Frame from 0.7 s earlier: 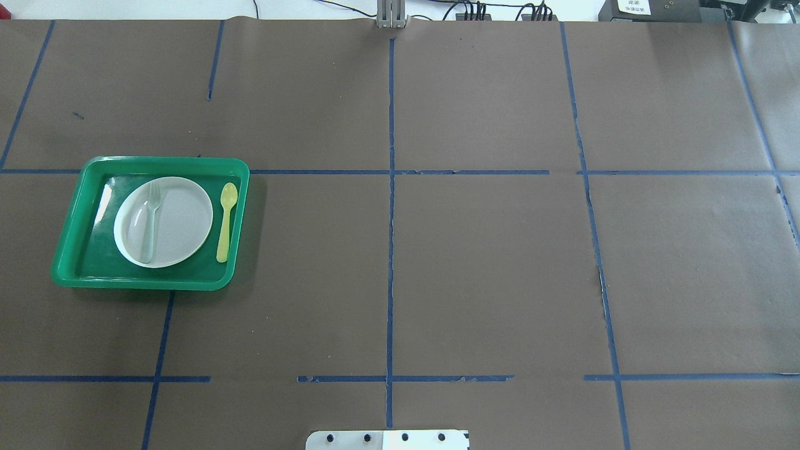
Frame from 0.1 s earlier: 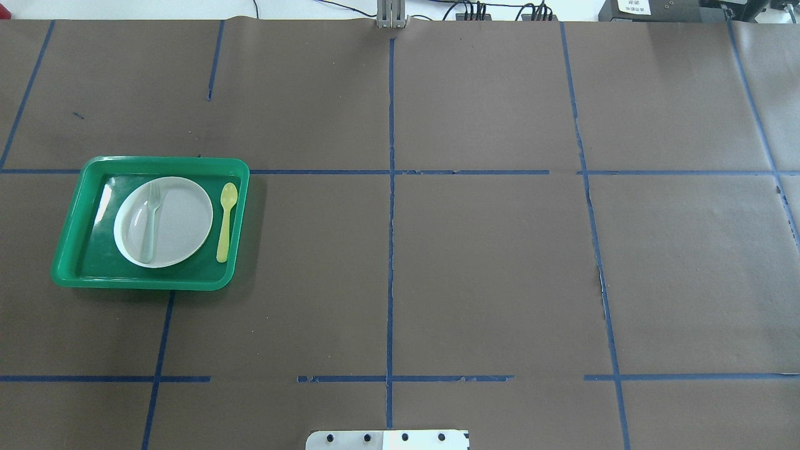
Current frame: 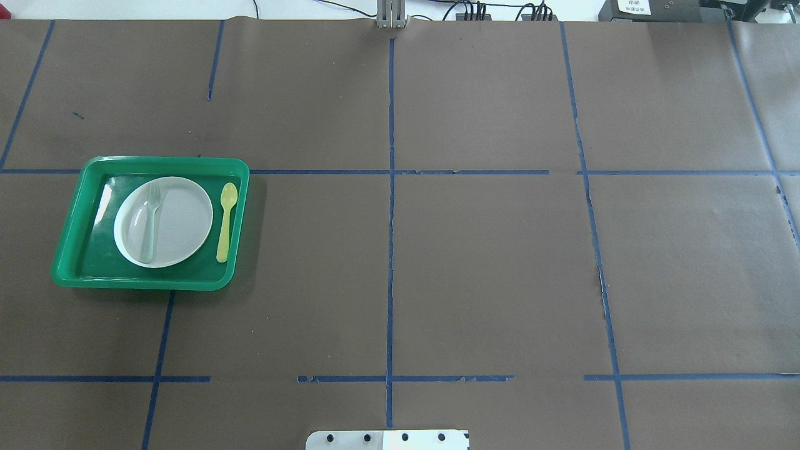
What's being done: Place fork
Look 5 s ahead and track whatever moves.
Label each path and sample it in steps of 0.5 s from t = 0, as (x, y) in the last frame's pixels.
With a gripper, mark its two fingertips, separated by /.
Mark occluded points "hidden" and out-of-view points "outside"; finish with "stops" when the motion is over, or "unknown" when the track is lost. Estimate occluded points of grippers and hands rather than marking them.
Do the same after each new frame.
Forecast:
pale green plastic fork: (151, 221) (151, 221) (151, 221) (151, 221) (151, 221) (151, 221) (151, 221) (151, 221) (146, 219) (127, 212) (109, 205)
robot's left gripper: outside outside outside/(44, 164) (80, 189)/(128, 192) (111, 211)/(154, 214) (131, 221)/(167, 223) (139, 223)/(165, 225) (141, 225)/(165, 227) (147, 226)/(160, 227) (149, 219)/(156, 219) (114, 209)/(123, 210)

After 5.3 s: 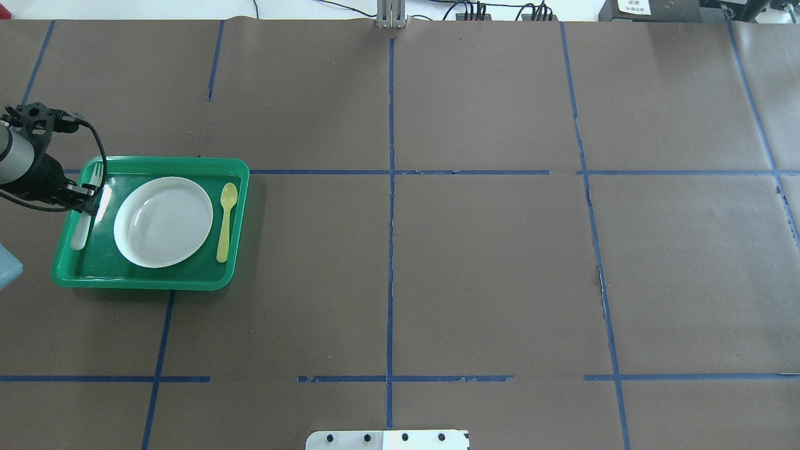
robot's left gripper: (88, 209)/(97, 210) (85, 213)/(93, 213) (88, 213)/(96, 214) (92, 213)/(100, 214) (91, 214)/(101, 214) (83, 203)/(115, 205) (54, 161)/(100, 168) outside outside outside outside

